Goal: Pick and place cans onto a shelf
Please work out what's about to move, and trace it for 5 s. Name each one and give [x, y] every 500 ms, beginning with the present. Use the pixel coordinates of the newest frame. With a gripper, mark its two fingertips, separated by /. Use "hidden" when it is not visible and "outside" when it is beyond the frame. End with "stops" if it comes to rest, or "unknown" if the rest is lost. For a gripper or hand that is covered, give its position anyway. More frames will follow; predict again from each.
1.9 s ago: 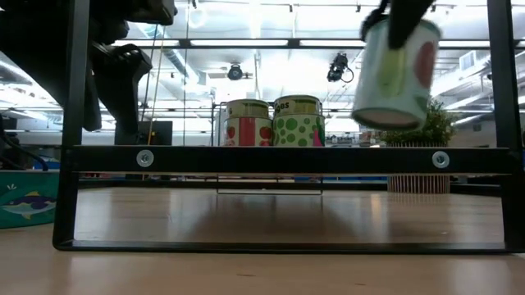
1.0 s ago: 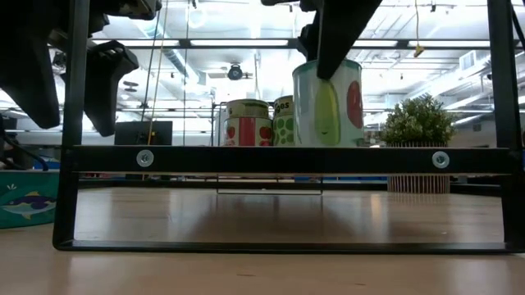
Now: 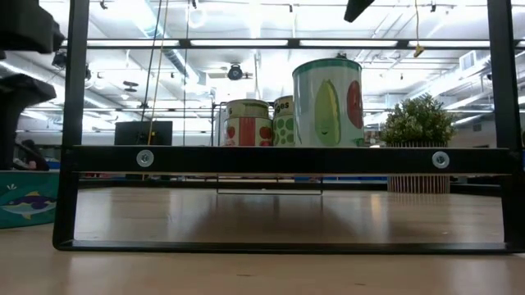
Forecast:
white vegetable can: [328, 108] [328, 108] [328, 108] [329, 108] [335, 108] stops
teal tuna fish can: [20, 199] [19, 199] [19, 194] [46, 163] [164, 129] [215, 127] [217, 130] [217, 130] [265, 124] [285, 121] [285, 121]
black metal shelf: [289, 147] [289, 147] [289, 147] [291, 147] [301, 147] [308, 147] stops
robot's left gripper: outside [27, 195]/outside [63, 194]/outside [88, 140]/[20, 138] [229, 103]/[200, 85] [246, 121]/[207, 99] [249, 74]/[204, 45] [221, 97]/[172, 81] [231, 115]/[210, 118] [233, 70]/[215, 64] [207, 80]/[177, 64]
robot's right gripper: outside/[347, 22] outside/[343, 20] outside/[343, 20] outside/[344, 20] outside/[349, 11] outside/[354, 7] outside/[351, 9] outside/[350, 9] outside/[349, 8] outside/[341, 6] outside/[371, 22]

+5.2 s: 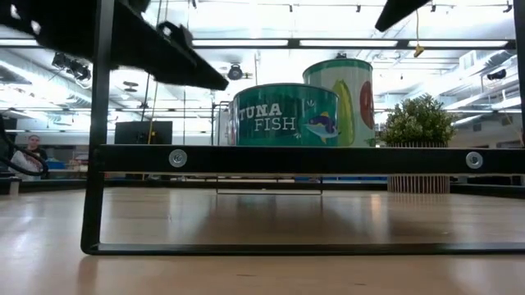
teal tuna fish can: [285, 121] [285, 121] [285, 121] [285, 121] [282, 121] [280, 121] [305, 121] [319, 121] stops
robot's left gripper: [226, 85]/[191, 67] [261, 81]/[225, 106] [287, 66]/[236, 85] [295, 65]/[260, 86] [285, 72]/[245, 91] [263, 73]/[213, 79] [279, 98]/[243, 111] [277, 91]/[248, 96] [225, 83]/[202, 68] [181, 40]/[150, 9] outside
robot's right gripper: [399, 1]/[379, 30] [397, 25]/[380, 53] [386, 29]/[374, 55] [386, 29]/[373, 55] [391, 28]/[376, 55] [388, 5]/[375, 38] [384, 6]/[372, 37] [385, 3]/[373, 36] outside/[338, 17] outside outside

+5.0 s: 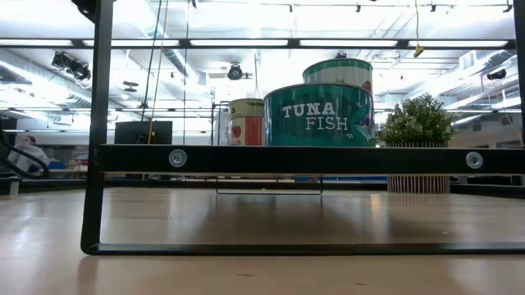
robot's left gripper: outside outside outside [105, 1]/outside outside stops
robot's right gripper: outside outside outside/[267, 0] outside [231, 13]/[208, 23] [215, 33]/[175, 19] [226, 43]/[174, 21] [238, 77]/[177, 44] [258, 89]/[192, 57] [281, 100]/[212, 72] [304, 106]/[228, 80]

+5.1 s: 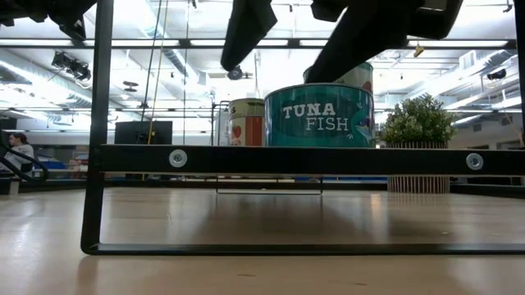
white vegetable can: [339, 108] [337, 109] [337, 109] [337, 109] [337, 109] [337, 109] [337, 109] [337, 109] [340, 108] [348, 105] [349, 104]
teal tuna fish can: [319, 121] [317, 123] [317, 123] [317, 123] [317, 123] [317, 123] [317, 123] [317, 123] [336, 120] [356, 114] [360, 113]
black metal shelf: [309, 147] [308, 147] [308, 147] [308, 147] [308, 147] [308, 147] [308, 147] [308, 147] [312, 147] [319, 147] [321, 147]
robot's right gripper: [300, 105]/[225, 78] [290, 96]/[218, 71] [225, 52]/[191, 27] [186, 37]/[187, 14] [172, 51]/[187, 23] [156, 11]/outside [120, 40]/[146, 18] [131, 91]/[148, 61] [146, 125]/[150, 82] [143, 119]/[143, 69] [137, 101]/[145, 61]

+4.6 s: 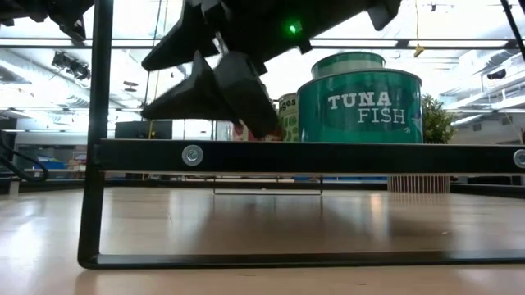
robot's right gripper: [144, 115]/[146, 68] [139, 114]/[143, 73] [166, 13]/outside outside outside outside outside outside/[233, 24] outside outside outside

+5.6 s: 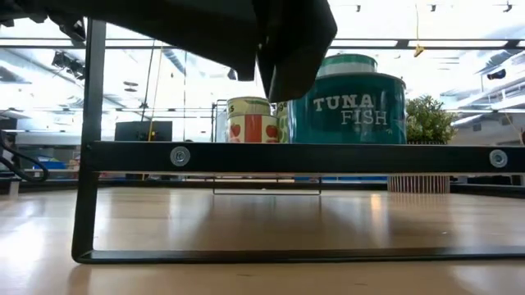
white vegetable can: [343, 105] [339, 106] [335, 107] [332, 107] [332, 107] [332, 107] [332, 107] [333, 108] [330, 109] [326, 110] [323, 111]
teal tuna fish can: [347, 116] [344, 119] [342, 123] [340, 125] [340, 125] [340, 125] [340, 125] [342, 126] [340, 128] [337, 130] [335, 131]
black metal shelf: [313, 147] [308, 147] [303, 147] [300, 147] [300, 147] [300, 147] [300, 147] [302, 147] [298, 148] [293, 148] [290, 148]
robot's right gripper: outside outside/[145, 86] outside outside outside outside outside/[27, 27] outside/[115, 43] outside/[35, 18] outside/[164, 98] outside/[220, 67]

